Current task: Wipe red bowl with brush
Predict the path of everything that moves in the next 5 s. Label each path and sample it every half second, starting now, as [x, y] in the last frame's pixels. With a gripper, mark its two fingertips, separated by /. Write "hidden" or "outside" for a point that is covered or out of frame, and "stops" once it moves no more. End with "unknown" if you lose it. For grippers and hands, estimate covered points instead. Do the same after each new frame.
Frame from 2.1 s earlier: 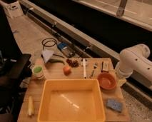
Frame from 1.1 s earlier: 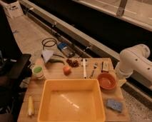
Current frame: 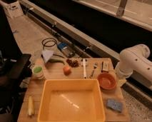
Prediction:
robot's right gripper: [118, 87]/[114, 73] [113, 80]/[110, 66] [102, 76]/[96, 64] [98, 76]/[89, 65] [100, 70]/[89, 61] [99, 68]/[88, 60] [94, 70]/[85, 62] [95, 70]/[86, 62] [94, 69]/[84, 62] [90, 70]/[81, 64] [87, 74]/[78, 67]

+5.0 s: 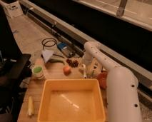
white dish brush: [84, 67] [84, 67] [86, 69] [88, 63] [93, 60] [99, 63] [104, 70] [104, 72] [104, 73] [104, 75] [103, 78]
robot's right gripper: [87, 74]/[78, 67] [85, 74]/[79, 71] [83, 72]/[83, 72] [86, 66]/[86, 66] [92, 61]/[92, 61] [99, 65]/[98, 64] [103, 71]/[102, 70] [102, 73]/[102, 72] [102, 73]/[101, 72] [101, 77]/[101, 76] [99, 80]/[99, 79]

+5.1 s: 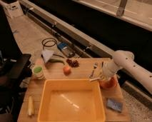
white dish brush: [103, 78] [105, 79] [104, 77] [103, 76] [104, 78] [104, 78] [104, 77] [105, 79] [108, 80] [105, 77] [104, 79]
robot's right gripper: [99, 80]/[98, 79] [100, 81]/[100, 81] [101, 78]/[100, 77] [99, 77]/[98, 76] [100, 80]/[99, 79] [102, 80]/[101, 79] [100, 79]/[100, 78] [100, 82]/[100, 81] [104, 80]/[104, 79] [101, 78]/[101, 77] [100, 80]/[99, 79]

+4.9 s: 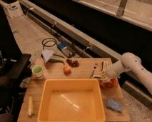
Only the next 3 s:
white dish brush: [103, 78] [106, 81] [106, 78] [103, 78] [106, 79] [105, 77] [103, 76]
robot's right gripper: [99, 79]/[99, 78] [102, 82]/[102, 81] [102, 78]/[102, 77] [98, 78]/[98, 77] [102, 81]/[102, 80] [102, 76]/[101, 76] [98, 77]/[97, 76]

